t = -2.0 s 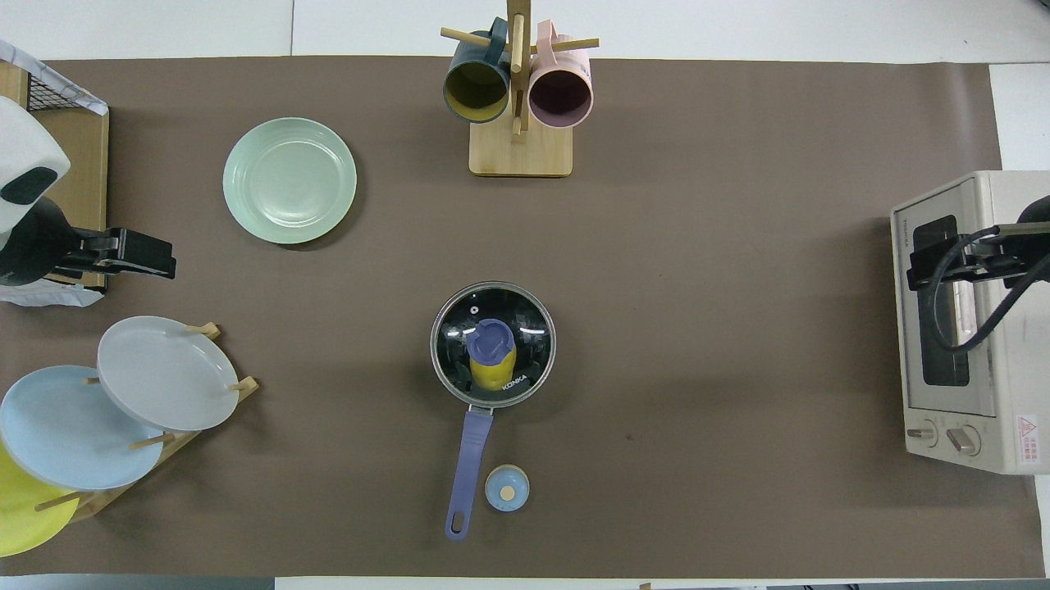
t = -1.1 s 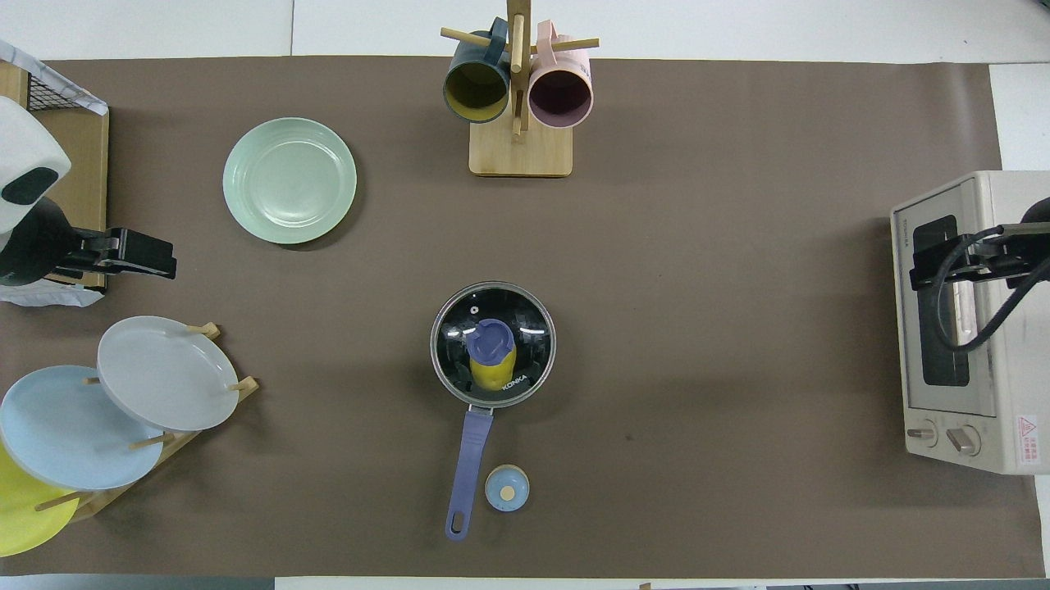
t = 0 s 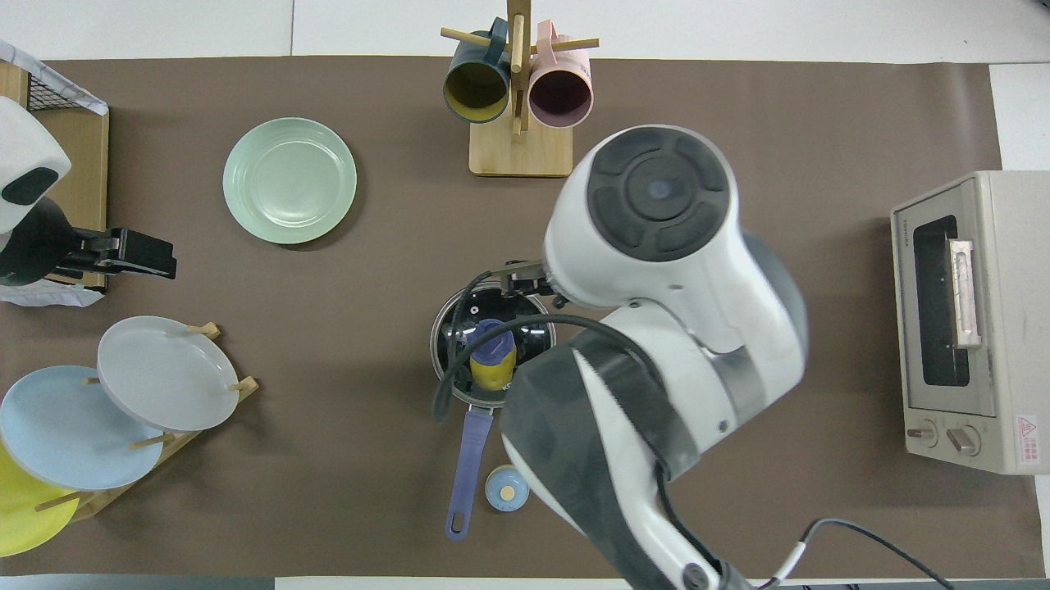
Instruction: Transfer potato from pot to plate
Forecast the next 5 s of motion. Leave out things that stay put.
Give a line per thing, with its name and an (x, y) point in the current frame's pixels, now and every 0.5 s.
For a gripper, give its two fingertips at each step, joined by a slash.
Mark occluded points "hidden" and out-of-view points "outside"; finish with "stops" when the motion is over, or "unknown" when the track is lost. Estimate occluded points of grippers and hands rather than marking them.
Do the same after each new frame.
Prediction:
glass lid with blue knob: (492, 344) (492, 344) (492, 344) (492, 344) (492, 344) (509, 331) (550, 297) (666, 249) (778, 274) (791, 289) (787, 298)
robot's left gripper: (166, 266)/(78, 267) (166, 266)/(78, 266) (165, 260)/(78, 261) (165, 260)/(78, 260) (166, 260)/(78, 260) (170, 261)/(83, 260) (185, 262)/(97, 260) (349, 291)/(266, 299) (497, 349)/(429, 361) (524, 356)/(465, 367) (522, 357)/(463, 363)
robot's right gripper: (617, 274)/(537, 283) (523, 322)/(453, 333) (522, 337)/(456, 351) (518, 337)/(460, 348) (514, 336)/(459, 347) (509, 336)/(464, 345) (559, 290)/(510, 298) (737, 222)/(691, 236) (816, 255)/(778, 272) (819, 279)/(772, 298) (893, 237)/(823, 254)

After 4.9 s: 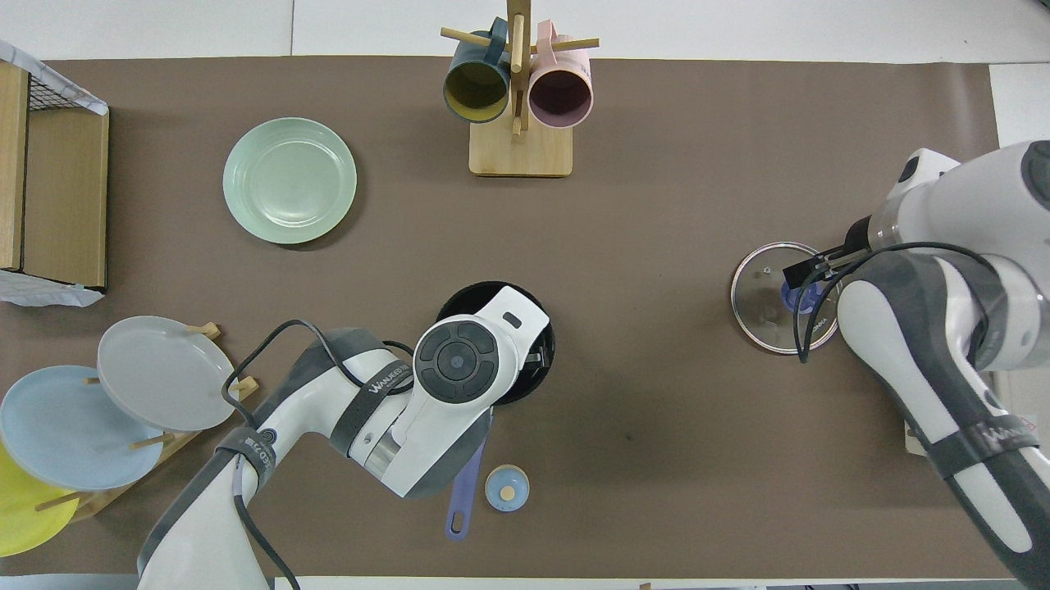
yellow potato: hidden hidden hidden hidden (481, 346) (321, 253) (255, 208) (278, 197) stops
robot's left gripper: (523, 357)/(464, 363) (523, 359)/(465, 365) (517, 362)/(478, 365) (512, 360)/(474, 363) (490, 338)/(448, 345) (345, 247)/(297, 257) (274, 201)/(234, 207) (295, 196)/(258, 200) (300, 194)/(242, 199) (212, 166)/(137, 175) (133, 234)/(40, 246)
robot's right gripper: (879, 241)/(813, 259) (980, 294)/(895, 300) (988, 279)/(901, 285) (997, 270)/(911, 274) (1000, 269)/(913, 272) (1009, 266)/(920, 270) stops

